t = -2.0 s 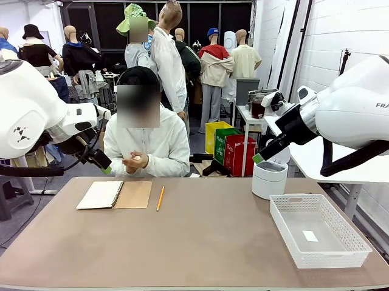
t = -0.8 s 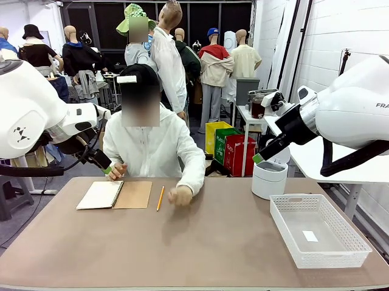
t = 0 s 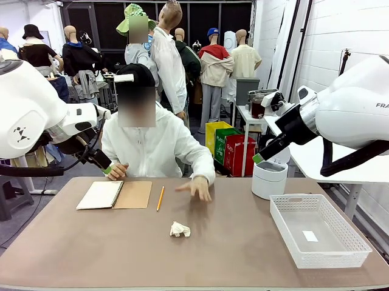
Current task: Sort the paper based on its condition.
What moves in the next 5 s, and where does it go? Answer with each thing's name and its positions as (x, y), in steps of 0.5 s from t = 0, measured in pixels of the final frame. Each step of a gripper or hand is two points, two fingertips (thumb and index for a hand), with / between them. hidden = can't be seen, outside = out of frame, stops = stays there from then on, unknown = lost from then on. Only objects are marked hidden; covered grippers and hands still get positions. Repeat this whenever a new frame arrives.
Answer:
orange pencil: (160, 199) (160, 199) (160, 199) (150, 191) (125, 182) (103, 185) (91, 188) stops
hand on the left: (128, 165)/(125, 173) (127, 164)/(126, 172) (127, 164)/(127, 172) (127, 167)/(127, 175) (120, 173)/(122, 181) (110, 187)/(111, 193) (104, 196)/(105, 201) stops
hand on the right: (176, 189)/(193, 195) (175, 182)/(187, 190) (167, 179)/(177, 188) (148, 179)/(156, 185) (134, 177)/(134, 183) (122, 183)/(118, 192) (114, 186)/(108, 198) stops
robot's right gripper: (269, 150)/(255, 160) (269, 150)/(255, 160) (256, 151)/(242, 163) (225, 161)/(214, 177) (213, 169)/(204, 187) (214, 168)/(205, 186) (207, 175)/(198, 193) (197, 188)/(186, 206) (188, 202)/(177, 219) (189, 213)/(179, 230) (190, 213)/(179, 231)

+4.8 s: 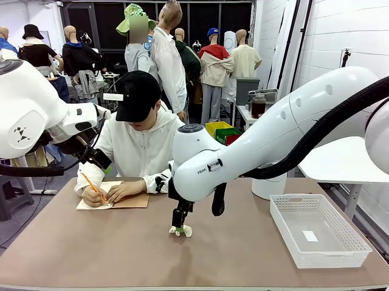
crumpled paper ball: (181, 229) (181, 229) (181, 229) (181, 229) (181, 229) (180, 229) (179, 229) (196, 208) (221, 185) (241, 172) (242, 171)
robot's right gripper: (189, 213)/(179, 231) (188, 214)/(178, 232) (185, 220)/(174, 237) (185, 222)/(175, 239) (186, 223)/(176, 241) (184, 227)/(176, 239) (182, 231)/(179, 237) (187, 226)/(186, 227) (226, 187)/(225, 188) (245, 176)/(244, 176) (245, 176)/(244, 177)

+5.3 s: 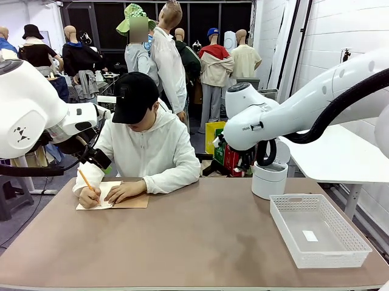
crumpled paper ball: (245, 169) (255, 163) (263, 160) (265, 162) (266, 164) hidden hidden hidden hidden hidden hidden
robot's right gripper: (250, 173)/(249, 174) (267, 161)/(267, 162) (268, 159)/(268, 159) (273, 161)/(272, 162) (275, 163)/(274, 164) (277, 160)/(272, 168) (280, 151)/(269, 167) (280, 152)/(269, 167) (280, 152)/(269, 167) (280, 152)/(269, 167) (272, 144)/(260, 159)

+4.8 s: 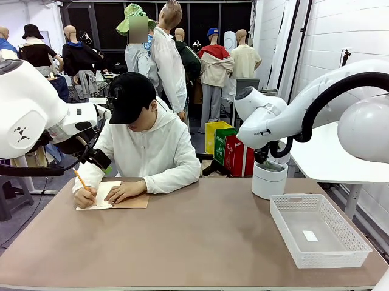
robot's right gripper: (279, 150)/(267, 165) (260, 138)/(248, 151) (246, 147)/(234, 158) (241, 157)/(231, 169) (242, 155)/(232, 167) (239, 141)/(225, 152) (233, 141)/(219, 153) (224, 144)/(211, 157) stops

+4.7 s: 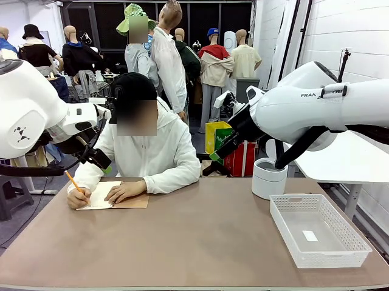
hand on the left: (88, 199)/(87, 203) (87, 199)/(87, 203) (87, 198)/(86, 203) (87, 198)/(86, 203) (85, 198)/(84, 203) (82, 199)/(81, 203) (83, 199)/(81, 203) (82, 199)/(81, 203) (80, 198)/(79, 203) stops

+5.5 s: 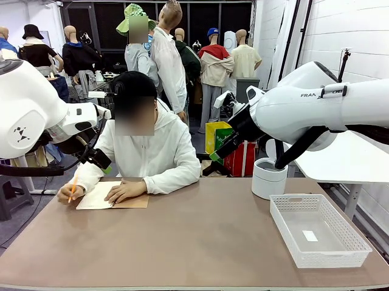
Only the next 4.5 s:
orange pencil: (73, 189) (98, 188) (127, 185) (153, 193) (168, 198) stops
white notebook page: (100, 195) (100, 195) (100, 195) (100, 194) (100, 193) (104, 190) (116, 180) (135, 167) (143, 161) (142, 161)
hand on the left: (74, 195)/(69, 198) (87, 188)/(84, 193) (100, 186)/(97, 192) (103, 190)/(100, 198) (106, 192)/(102, 202) (113, 185)/(110, 196) (131, 170)/(129, 180) (146, 155)/(148, 162) (145, 147)/(149, 151) (143, 148)/(148, 152)
hand on the right: (120, 181)/(105, 200) (121, 182)/(114, 193) (126, 181)/(127, 187) (147, 187)/(154, 189) (145, 190)/(150, 194) (124, 191)/(119, 200) stops

